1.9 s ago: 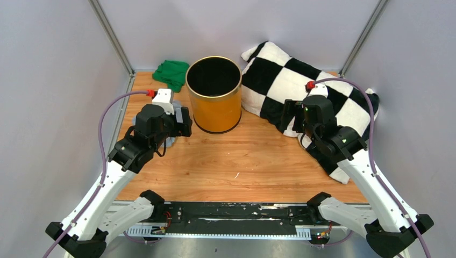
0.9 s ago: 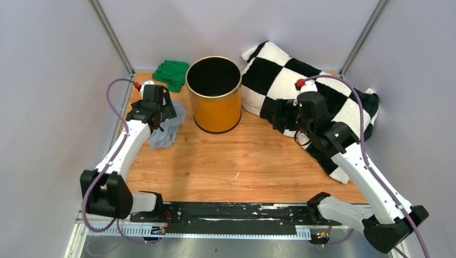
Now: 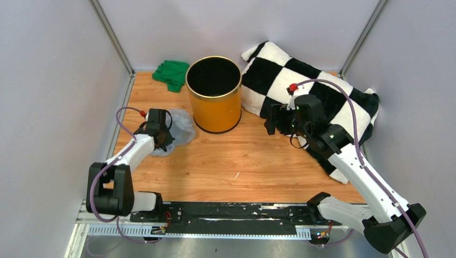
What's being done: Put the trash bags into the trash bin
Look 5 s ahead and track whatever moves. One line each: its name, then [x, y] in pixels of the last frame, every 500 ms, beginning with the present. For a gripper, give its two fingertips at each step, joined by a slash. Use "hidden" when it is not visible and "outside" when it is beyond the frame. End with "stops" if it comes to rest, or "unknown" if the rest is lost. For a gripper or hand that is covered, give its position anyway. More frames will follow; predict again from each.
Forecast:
translucent blue plastic trash bag: [173, 131] [214, 148] [217, 148] [217, 146] [217, 146] [220, 148] [228, 139] [230, 142] [223, 151] [220, 153] [219, 153]
robot's left gripper: [169, 142]/[169, 142] [204, 157]/[204, 157] [209, 149]/[216, 149] [189, 135]/[203, 134] [192, 132]/[204, 129] [198, 129]/[202, 128] [186, 117]/[187, 117] [201, 124]/[201, 124] [187, 145]/[187, 145] [182, 150]/[182, 150] [183, 151]/[184, 151]
robot's right gripper: [266, 123]/[286, 121] [253, 147]/[270, 142] [237, 156]/[253, 149] [239, 150]/[255, 144] [236, 150]/[250, 146] [246, 153]/[246, 153] [269, 139]/[269, 139] [262, 130]/[265, 129] [243, 141]/[259, 134] [256, 161]/[266, 158] [237, 165]/[244, 163]

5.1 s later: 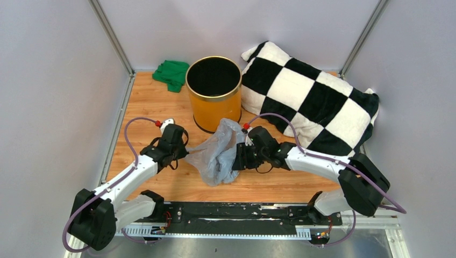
translucent blue plastic trash bag: [219, 153] [225, 148] [249, 93] [230, 173] [233, 162] [255, 96] [233, 162] [244, 168] [213, 168] [211, 156] [231, 123]
robot's left gripper: [184, 151]/[184, 151] [187, 140]/[187, 140] [187, 89]/[187, 89] [183, 138]/[183, 138] [189, 154]/[189, 154] [200, 100]/[200, 100] [187, 153]/[187, 153] [201, 135]/[201, 135] [212, 128]/[213, 128] [213, 121]/[213, 121] [239, 115]/[239, 115]
robot's right gripper: [233, 168]/[239, 167] [253, 156]/[253, 156] [301, 98]/[301, 98] [277, 138]/[277, 138] [281, 162]/[281, 162] [312, 102]/[312, 102] [291, 138]/[291, 138] [298, 152]/[301, 150] [260, 156]/[264, 154] [215, 163]/[215, 163] [208, 145]/[208, 145]

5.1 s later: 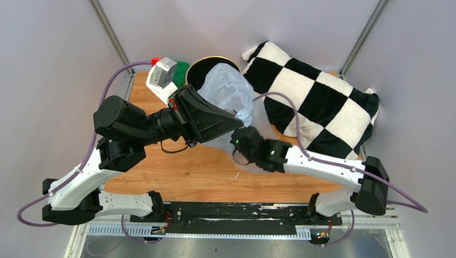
translucent blue plastic trash bag: [235, 116] [254, 113] [277, 108] [310, 108] [304, 112] [265, 117] [252, 123] [233, 148] [214, 173] [205, 186] [204, 186]
robot's left gripper: [244, 121]/[244, 121] [251, 125]/[251, 125] [256, 132]/[256, 132] [249, 127]/[249, 127] [252, 125]/[252, 125] [230, 119]/[230, 119] [214, 113]/[214, 113] [217, 131]/[217, 131] [202, 162]/[202, 162] stops
robot's right gripper: [221, 131]/[221, 131] [216, 99]/[216, 99] [226, 97]/[226, 97] [234, 109]/[234, 109] [248, 103]/[248, 103] [286, 93]/[286, 93] [229, 134]/[230, 134] [249, 143]/[268, 138] [254, 170]/[270, 169] [248, 173]/[261, 176] [242, 175]/[253, 180]

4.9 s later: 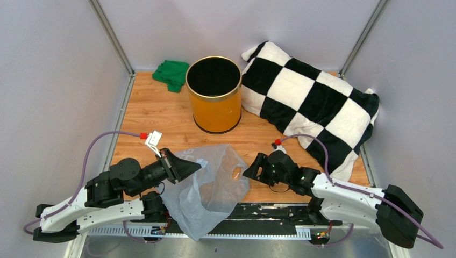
translucent blue plastic trash bag: [205, 186] [202, 184] [199, 173] [269, 46] [260, 146] [243, 168] [235, 153] [236, 147] stops
robot's left gripper: [201, 164]/[201, 164] [194, 159]/[194, 159] [182, 151]/[182, 151] [206, 72]/[206, 72] [229, 158]/[229, 158] [231, 138]/[232, 138] [232, 118]/[232, 118] [244, 107]/[244, 107] stops
robot's right gripper: [244, 173]/[255, 177] [238, 175]/[248, 180] [237, 163]/[237, 163] [336, 45]/[336, 45] [288, 158]/[288, 158] [276, 134]/[276, 134] [255, 120]/[255, 120] [246, 113]/[253, 113] [250, 112]/[260, 113] [251, 114]/[259, 115] [247, 115]/[247, 115]

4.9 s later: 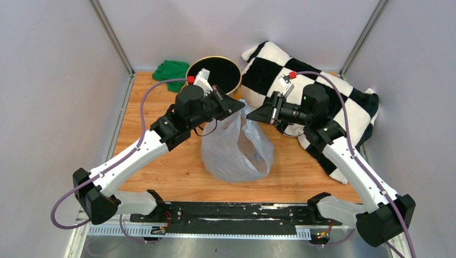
translucent blue plastic trash bag: [237, 145] [240, 141] [247, 140] [252, 140] [257, 140] [255, 141] [253, 142] [253, 142] [255, 137] [264, 120] [260, 81]
robot's left gripper: [244, 104]/[244, 104] [245, 109]/[245, 109] [264, 114]/[264, 114] [279, 130]/[279, 130] [259, 113]/[259, 113] [256, 108]/[256, 108] [256, 106]/[257, 106] [257, 106]/[257, 106] [253, 111]/[262, 103] [208, 87]/[222, 83] [183, 79]/[196, 73]
robot's right gripper: [247, 116]/[248, 116] [266, 103]/[266, 103] [267, 106]/[267, 106] [273, 107]/[273, 107] [271, 113]/[271, 113] [258, 116]/[263, 116] [252, 114]/[258, 114] [248, 117]/[252, 117] [254, 113]/[254, 113] [268, 79]/[268, 79] [262, 23]/[262, 23]

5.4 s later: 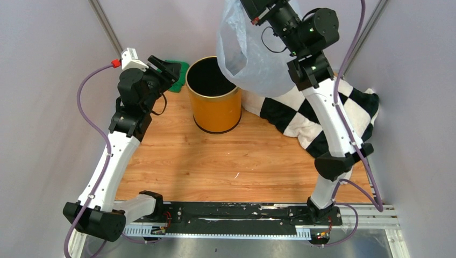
translucent blue plastic trash bag: [256, 48] [225, 45] [214, 49] [224, 55] [230, 59] [232, 63] [228, 65] [224, 66] [227, 66] [224, 63] [222, 61]
robot's left gripper: [169, 71]/[179, 63] [159, 55]/[167, 45] [158, 50]/[164, 45] [175, 27]/[181, 23] [210, 60]/[212, 59] [214, 70]/[216, 70] [193, 55]/[202, 52] [194, 45]/[203, 42] [206, 69]/[210, 67] [195, 63]/[205, 60] [187, 68]/[201, 67]
robot's right gripper: outside outside [257, 32]/[257, 32] [258, 40]/[258, 40] [267, 42]/[267, 42] [257, 29]/[257, 29] [247, 32]/[247, 32] [230, 43]/[230, 43] [230, 33]/[230, 33] [223, 30]/[223, 30] [218, 21]/[218, 21]

